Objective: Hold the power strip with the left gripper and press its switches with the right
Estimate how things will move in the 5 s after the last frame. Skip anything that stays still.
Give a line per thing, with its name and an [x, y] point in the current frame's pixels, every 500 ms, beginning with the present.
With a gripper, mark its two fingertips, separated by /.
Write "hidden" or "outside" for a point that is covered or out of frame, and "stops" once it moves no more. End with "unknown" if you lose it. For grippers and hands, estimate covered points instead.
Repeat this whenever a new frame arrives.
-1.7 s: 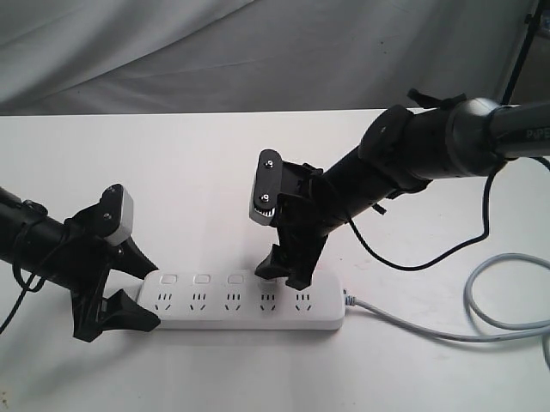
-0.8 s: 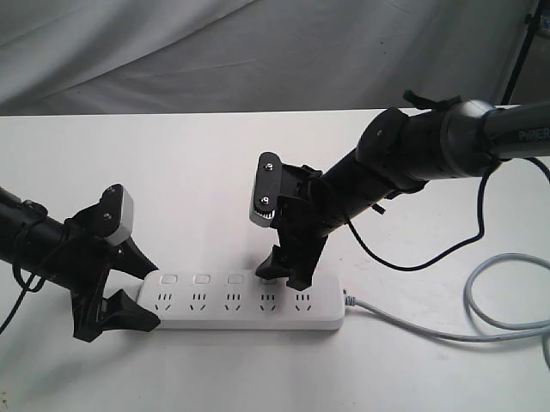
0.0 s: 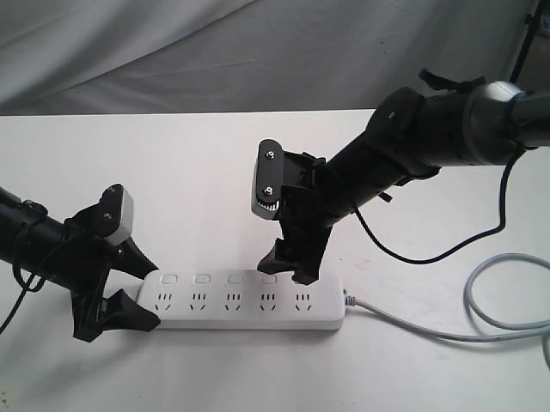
robot's right gripper: [257, 272]/[261, 223] [285, 266]/[290, 220] [284, 271]/[290, 224] [287, 277]/[292, 231] [291, 280]/[296, 233] [293, 283]/[297, 236] [280, 249]/[288, 200] [269, 214]/[279, 170] [226, 177]/[226, 177] [232, 185]/[232, 185] [258, 116]/[258, 116]

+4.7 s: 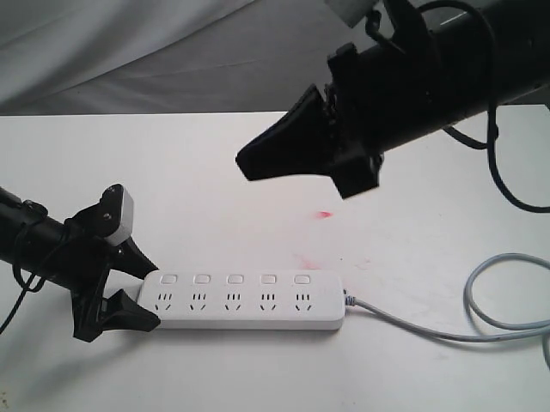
robot's right gripper: [239, 168]/[239, 168] [286, 91]/[286, 91] outside outside outside outside outside outside stops

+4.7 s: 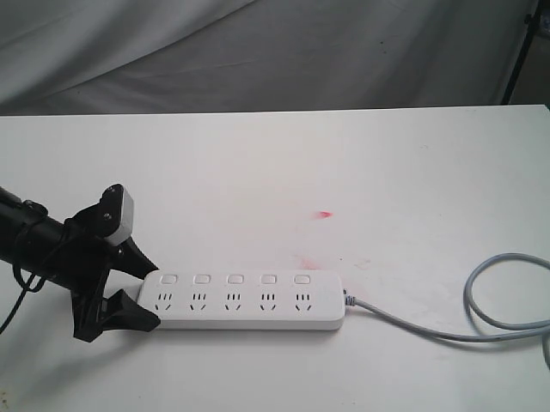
robot's left gripper: [164, 282]/[164, 328] [164, 282]/[164, 328] [164, 277]/[165, 334] [153, 219]/[158, 256] [128, 162]/[129, 162] [109, 134]/[110, 134] outside stops

